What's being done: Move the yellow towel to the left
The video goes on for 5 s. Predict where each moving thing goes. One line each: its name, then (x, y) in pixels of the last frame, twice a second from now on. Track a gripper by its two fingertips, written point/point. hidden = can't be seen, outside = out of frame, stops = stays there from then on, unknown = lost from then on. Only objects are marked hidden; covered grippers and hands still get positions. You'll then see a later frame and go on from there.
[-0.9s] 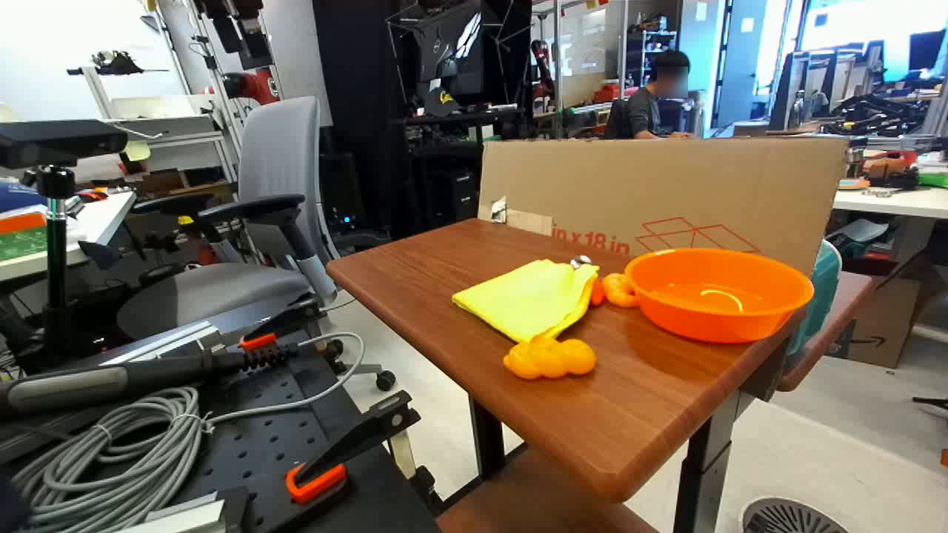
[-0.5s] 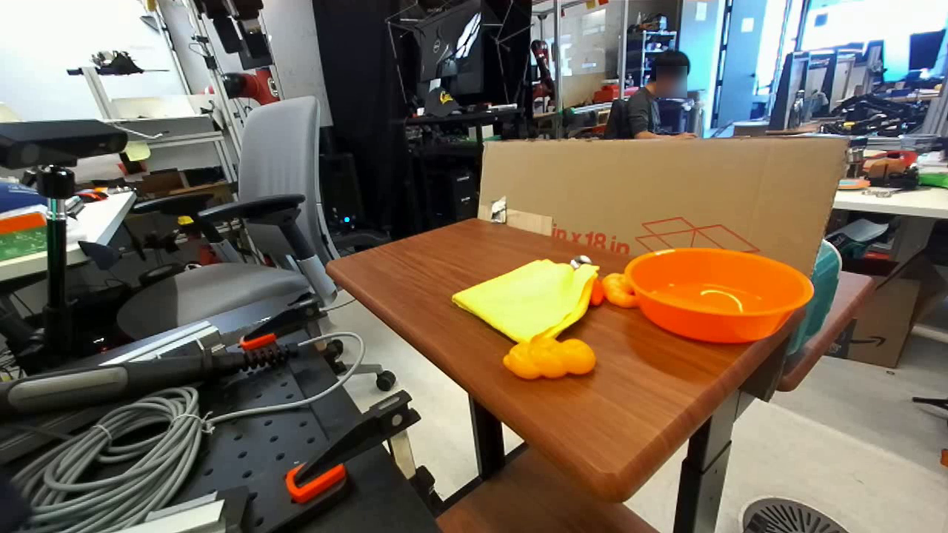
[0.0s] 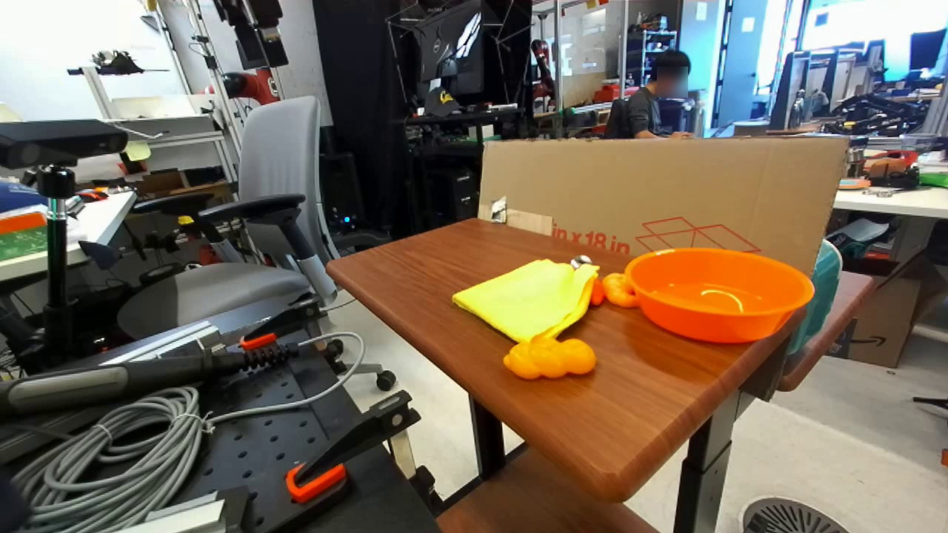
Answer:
yellow towel: (529, 299) (529, 299) (529, 299) (529, 299) (529, 299) (529, 299) (525, 298) (519, 296) (513, 295) (489, 285) (462, 274)
gripper: (279, 63)/(257, 58) (345, 76)/(325, 70) (439, 99)/(417, 88) (523, 160)/(497, 139) (563, 237)/(536, 209) (571, 288)/(545, 256) (561, 319)/(535, 288) (549, 330)/(523, 301) (539, 321)/(510, 299) (514, 305)/(484, 291) (485, 289)/(457, 280)

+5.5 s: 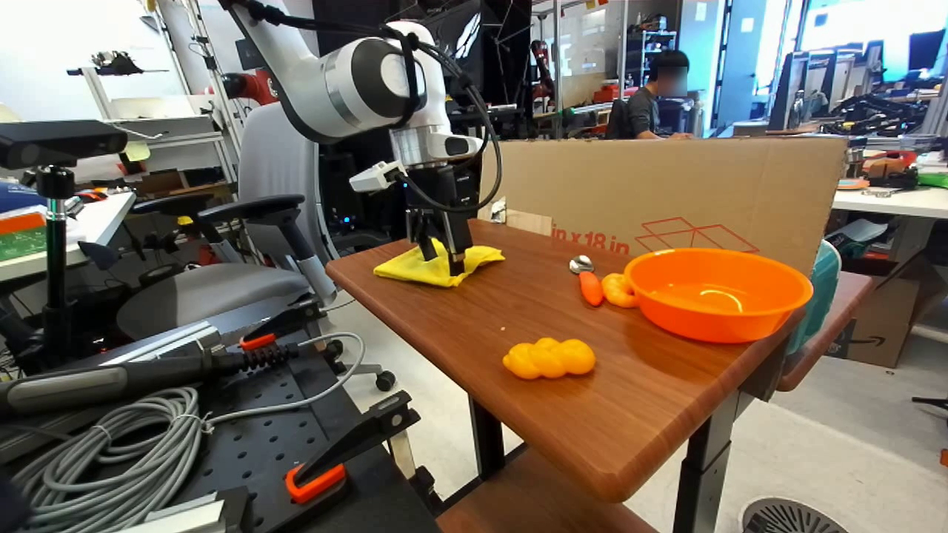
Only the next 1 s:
gripper: (458, 276)/(433, 269) (442, 267)/(419, 261) (437, 249)/(414, 243)

